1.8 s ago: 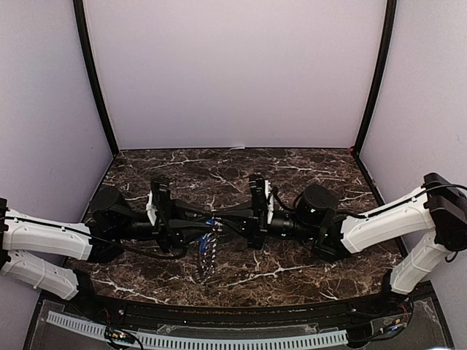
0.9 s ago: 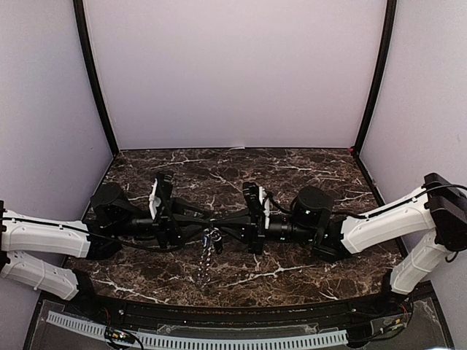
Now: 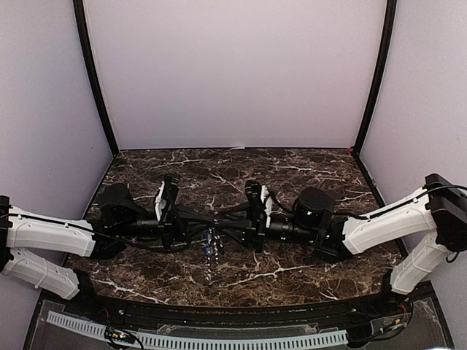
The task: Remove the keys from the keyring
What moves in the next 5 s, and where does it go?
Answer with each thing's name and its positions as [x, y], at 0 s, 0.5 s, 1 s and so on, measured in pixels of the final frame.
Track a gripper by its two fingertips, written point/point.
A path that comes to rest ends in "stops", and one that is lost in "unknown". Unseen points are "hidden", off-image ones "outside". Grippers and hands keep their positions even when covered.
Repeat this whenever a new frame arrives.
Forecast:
large metal keyring disc with small rings: [212, 252] [212, 237] [208, 246] [205, 253] [204, 253] [203, 253] [201, 250] [202, 248] [203, 247] [209, 255] [211, 260]
key with blue tag: [208, 249] [215, 237] [215, 238] [211, 239] [210, 239] [210, 238] [207, 234] [208, 234] [210, 235] hidden [219, 253]
key with blue tag: [217, 247] [216, 236] [216, 240] [213, 245] [214, 247] [213, 247] [205, 242] hidden hidden hidden hidden
left gripper: [214, 219]/[212, 224] [215, 214]/[213, 218] [211, 220]/[210, 224] [208, 223]/[206, 227] [207, 224]/[205, 227] [206, 223]/[205, 226] [205, 219]/[204, 223] [205, 218]/[204, 222] [206, 217]/[204, 221] [206, 215]/[205, 219] [201, 217]/[200, 221]
right gripper: [220, 212]/[218, 227] [241, 199]/[227, 219] [222, 229]/[213, 241] [211, 242]/[205, 249] [208, 242]/[203, 248] [208, 240]/[204, 246] [204, 240]/[199, 246] [204, 238]/[199, 243] [204, 236]/[199, 240] [204, 237]/[201, 241] [211, 242]/[209, 246]

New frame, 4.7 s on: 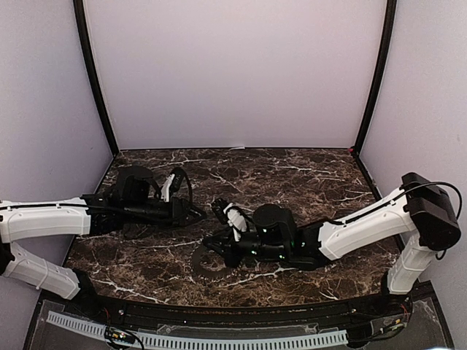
large metal keyring disc with small rings: [213, 260] [209, 260] [216, 268] [226, 272] [237, 268] [235, 268] [232, 263] [233, 266] [233, 267] [233, 265] [231, 259]
key with blue tag: hidden [219, 253] [226, 260] [229, 262] [231, 263] [233, 265] [234, 261] [234, 260] [238, 260] [240, 258] [237, 255]
key with blue tag: hidden hidden hidden hidden [231, 250] [231, 250] [233, 244] [234, 244] [237, 245] [238, 243] [236, 240]
left gripper: [207, 214]/[205, 217] [196, 219]/[196, 224] [211, 240]/[211, 248] [214, 236]/[214, 248] [224, 246]/[221, 256] [227, 250]/[225, 257] [228, 254]/[226, 257] [227, 251]/[225, 257] [226, 249]/[225, 254] [226, 246]/[224, 250] [223, 242]/[222, 246]
right gripper: [205, 238]/[203, 242] [216, 246]/[215, 249] [221, 251]/[222, 254] [225, 253]/[226, 257] [228, 254]/[229, 258] [228, 254]/[231, 259] [230, 251]/[231, 256] [230, 251]/[232, 255] [233, 250]/[235, 255] [235, 249]/[236, 253] [232, 247]/[233, 251]

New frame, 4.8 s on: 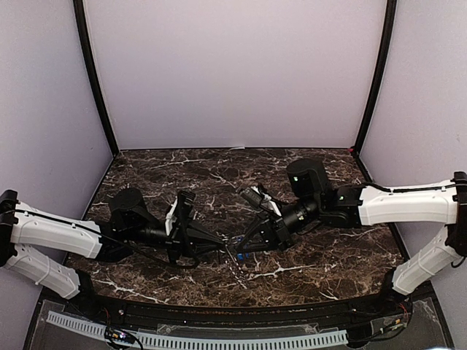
large metal keyring disc with small rings: [233, 262] [228, 255] [225, 254] [227, 253] [229, 252] [231, 253] [232, 255] [229, 255] [224, 255] [223, 260] [223, 265]
key with blue tag: [240, 256] [233, 253] [231, 250] [232, 248] [234, 246] [237, 245] [240, 244] [239, 245] [235, 243] hidden hidden
right gripper: [235, 248]/[236, 252] [228, 246]/[229, 250] [226, 246]/[227, 250] [228, 244]/[229, 248] [231, 241]/[232, 245] [234, 241]/[235, 245] [237, 242]/[238, 246] [237, 243]/[238, 248] [235, 244]/[236, 249] [229, 246]/[230, 251] [222, 249]/[223, 254]

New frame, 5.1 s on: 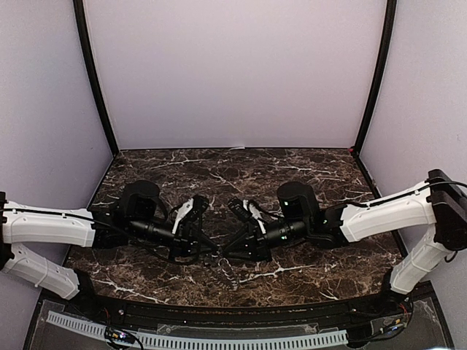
large metal keyring disc with small rings: [224, 267] [223, 271] [225, 273] [220, 266] [226, 262] [228, 272] [228, 285] [228, 286] [227, 286] [224, 272] [220, 260]
key with blue tag: hidden hidden [232, 264] [232, 253] [231, 261] [222, 278] [212, 296] [212, 294] [213, 292] [214, 280] [211, 285]
key with blue tag: hidden hidden [231, 262] [231, 253] [229, 260] [223, 273] [218, 287] [217, 286] [217, 285] [217, 275] [213, 267]
left gripper: [219, 247]/[217, 251] [219, 245]/[217, 253] [211, 232]/[213, 245] [217, 237]/[217, 241] [220, 237]/[219, 241] [215, 245]/[214, 249] [209, 257]/[207, 261] [214, 265]/[212, 268] [217, 267]/[215, 271] [214, 253]/[212, 256] [211, 244]/[210, 247]
right gripper: [222, 250]/[223, 254] [221, 250]/[222, 254] [226, 249]/[228, 252] [225, 239]/[227, 243] [227, 236]/[227, 239] [228, 247]/[229, 250] [231, 263]/[231, 266] [231, 264]/[231, 268] [231, 261]/[231, 266] [231, 246]/[230, 250] [226, 231]/[223, 234]

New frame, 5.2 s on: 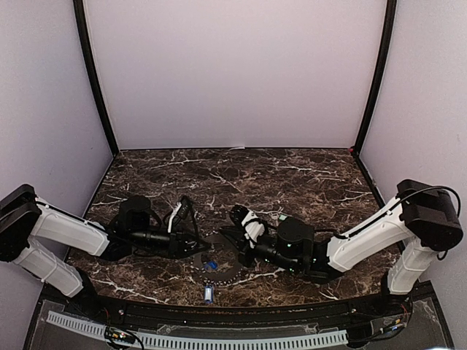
large metal keyring disc with small rings: [218, 259] [215, 252] [209, 214] [203, 180] [197, 171] [195, 168] [195, 167] [193, 165] [190, 163] [186, 158] [185, 158]
key with blue tag: [209, 294] [201, 287] [218, 248] [200, 226] [191, 221] [196, 216] [194, 212] [193, 210] [189, 214] [187, 211] [186, 210]
key with blue tag: [211, 265] [212, 284] [222, 247] [210, 225] [201, 220] [201, 214] [204, 211] [202, 209] [200, 207] [196, 204] [194, 205]
left gripper: [211, 244]/[209, 248] [209, 238]/[207, 241] [196, 205]/[194, 210] [184, 174]/[181, 179] [178, 166]/[175, 171] [175, 163]/[173, 168] [176, 162]/[174, 167] [174, 160]/[172, 165] [172, 158]/[170, 163] [166, 155]/[164, 160] [165, 155]/[164, 160]
right gripper: [223, 227]/[220, 231] [229, 211]/[214, 230] [242, 189]/[222, 211] [258, 183]/[240, 201] [219, 202]/[210, 215] [199, 214]/[192, 224] [196, 214]/[187, 227] [191, 213]/[182, 229] [192, 210]/[183, 226] [189, 206]/[179, 224] [188, 204]/[179, 221]

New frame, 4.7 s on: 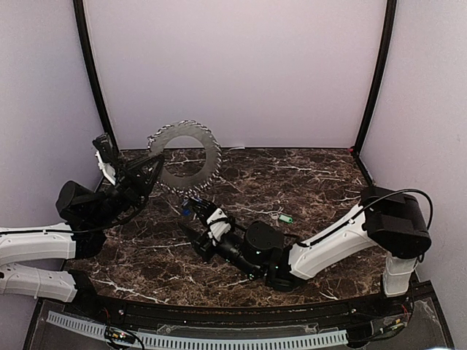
large metal keyring disc with small rings: [185, 157] [186, 160] [187, 162] [188, 164] [188, 165] [189, 176] [192, 198] [194, 224] [193, 245] [200, 251] [206, 256]
key with blue tag: [186, 210] [186, 211] [187, 211] [187, 212] [188, 212] [190, 219] [199, 241] [206, 252] [216, 265] [220, 257] [222, 251]
key with blue tag: [195, 203] [193, 206] [191, 209] [191, 212] [192, 212] [194, 217] [202, 239] [209, 252] [218, 263] [219, 250] [220, 239]
left gripper: [164, 154]/[163, 159] [166, 156]/[165, 161] [169, 158]/[167, 163] [170, 159]/[169, 164] [170, 159]/[169, 164] [172, 170]/[171, 175] [178, 191]/[176, 196] [181, 221]/[180, 226] [178, 235]/[177, 238] [189, 233]/[188, 240] [199, 230]/[197, 241]
right gripper: [188, 204]/[179, 223] [188, 204]/[179, 219] [188, 205]/[180, 216] [188, 205]/[181, 213] [188, 206]/[181, 212] [193, 211]/[187, 216] [198, 224]/[195, 228] [204, 238]/[202, 243] [213, 245]/[212, 249] [215, 240]/[214, 245] [216, 236]/[216, 241]

